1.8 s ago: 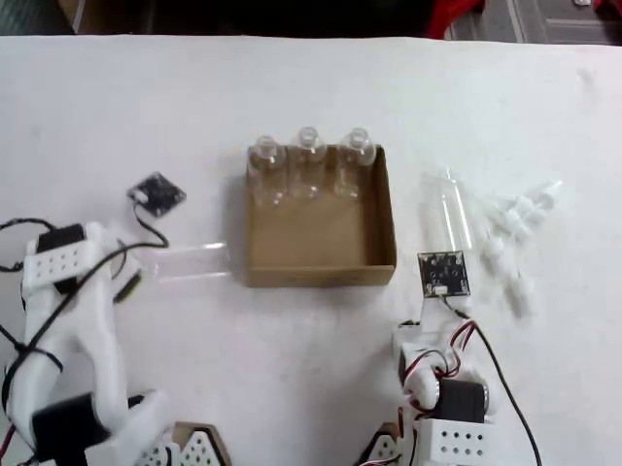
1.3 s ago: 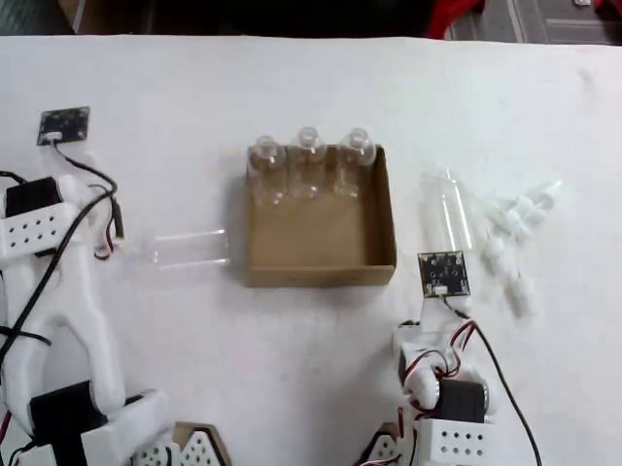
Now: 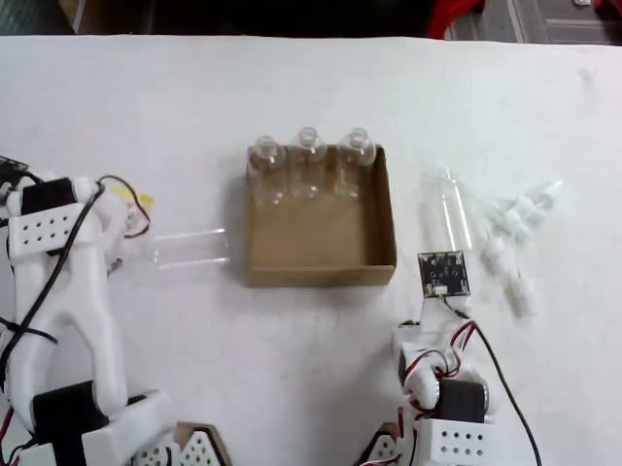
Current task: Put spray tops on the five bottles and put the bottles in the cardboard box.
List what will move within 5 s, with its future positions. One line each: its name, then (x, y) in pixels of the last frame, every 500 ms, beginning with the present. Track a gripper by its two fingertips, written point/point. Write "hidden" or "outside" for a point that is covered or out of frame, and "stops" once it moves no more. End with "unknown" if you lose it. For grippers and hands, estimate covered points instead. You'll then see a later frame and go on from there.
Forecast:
clear plastic bottle: (183, 250) (183, 250) (183, 250) (184, 250) (171, 229) (143, 208) (99, 191) (93, 185) (116, 191) (138, 196) (156, 206)
left gripper: (121, 263)/(153, 200) (132, 278)/(155, 217) (134, 274)/(152, 230) (136, 271)/(148, 243) (117, 236)/(129, 214) (96, 190)/(112, 175) (73, 139)/(98, 131) (61, 129)/(86, 120) (83, 136)/(106, 131) (105, 142)/(125, 141) (130, 154)/(148, 154)

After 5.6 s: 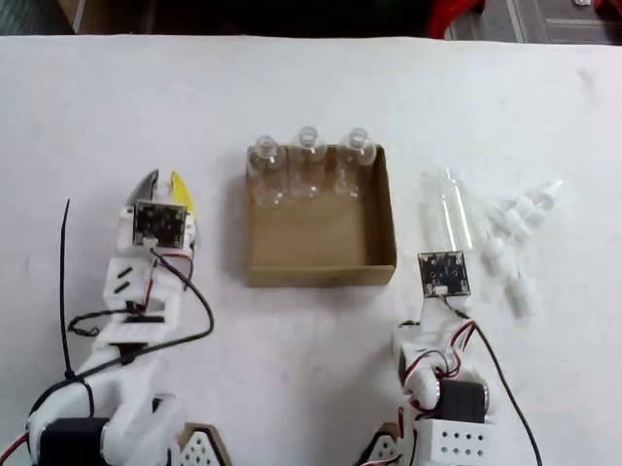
clear plastic bottle: (174, 218) (174, 219) (174, 219) (174, 219) (173, 218) (172, 215) (189, 211) (222, 206) (254, 208) (275, 215) (278, 226)
left gripper: (157, 169)/(174, 171) (157, 170)/(175, 172) (157, 172)/(179, 172) (156, 174)/(182, 173) (155, 173)/(180, 171) (154, 170)/(173, 169) (175, 164)/(192, 166) (216, 156)/(234, 162) (254, 152)/(270, 158) (281, 158)/(296, 162) (289, 170)/(303, 174)

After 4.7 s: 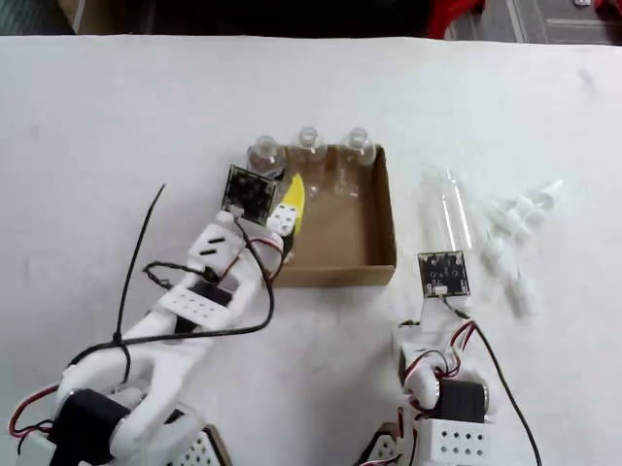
left gripper: (285, 169)/(298, 173) (293, 172)/(307, 176) (294, 174)/(308, 178) (293, 179)/(312, 183) (287, 183)/(315, 191) (278, 179)/(317, 190) (275, 172)/(316, 183) (147, 143)/(178, 129) (112, 157)/(129, 149) (120, 154)/(141, 148) (126, 154)/(147, 149)

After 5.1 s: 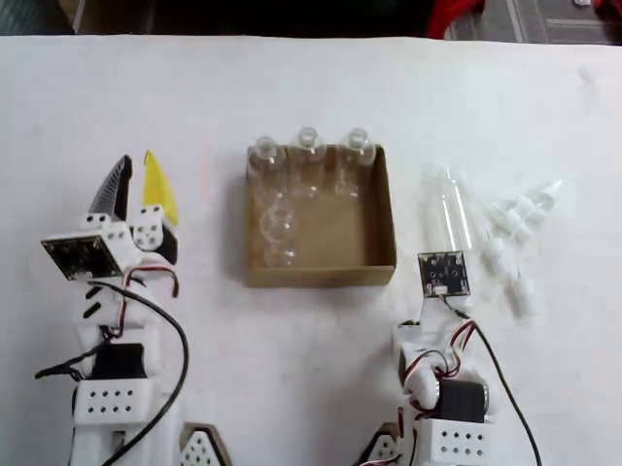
left gripper: (127, 154)/(149, 149) (128, 156)/(149, 150) (129, 157)/(150, 151) (141, 160)/(162, 155) (161, 163)/(178, 161) (165, 162)/(176, 163) stops
right gripper: (413, 322)/(426, 322) (413, 322)/(426, 322) (413, 322)/(426, 322) (413, 322)/(426, 322) (413, 322)/(426, 322) (413, 322)/(426, 322) (413, 322)/(426, 322) (409, 322)/(421, 322) (395, 320)/(408, 318) (401, 284)/(437, 277) (422, 259)/(471, 251)

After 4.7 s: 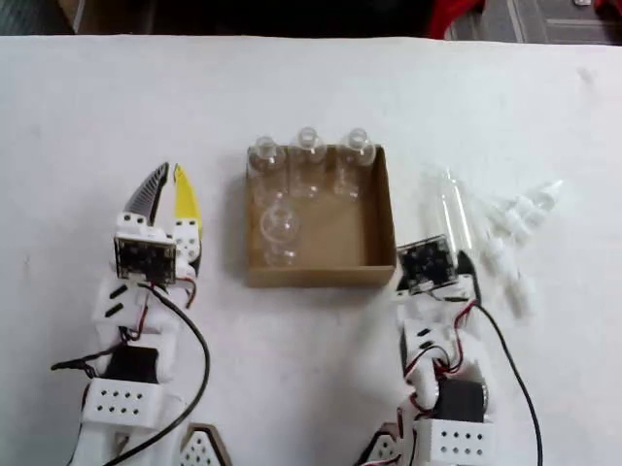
clear plastic bottle: (449, 217) (449, 217) (449, 217) (449, 217) (449, 217) (451, 217) (454, 217) (457, 217) (459, 216) (465, 207) (488, 181)
left gripper: (167, 162)/(178, 163) (168, 163)/(178, 164) (168, 164)/(179, 165) (168, 164)/(179, 165) (173, 164)/(183, 165) (177, 164)/(186, 166) (178, 164)/(187, 166) stops
right gripper: (410, 260)/(461, 250) (430, 258)/(478, 252) (449, 255)/(496, 254) (463, 235)/(505, 236) (452, 191)/(488, 193) (435, 173)/(470, 174) (428, 177)/(465, 177) (429, 183)/(461, 181) (430, 184)/(456, 181) (441, 171)/(462, 169) (476, 133)/(497, 132)

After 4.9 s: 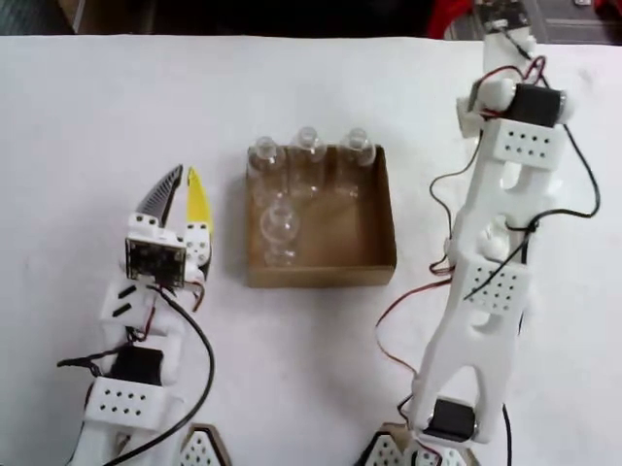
clear plastic bottle: (481, 184) (516, 167) (508, 197) hidden (466, 219) (462, 225) (457, 233) (447, 233) stops
right gripper: (468, 138)/(489, 137) (506, 115)/(528, 115) (495, 147)/(517, 148) (487, 155)/(509, 157) (475, 162)/(495, 164) (466, 174)/(486, 177) (459, 187)/(480, 190) (438, 189)/(459, 191) (438, 193)/(464, 194) (438, 196)/(468, 196) (440, 197)/(473, 197)

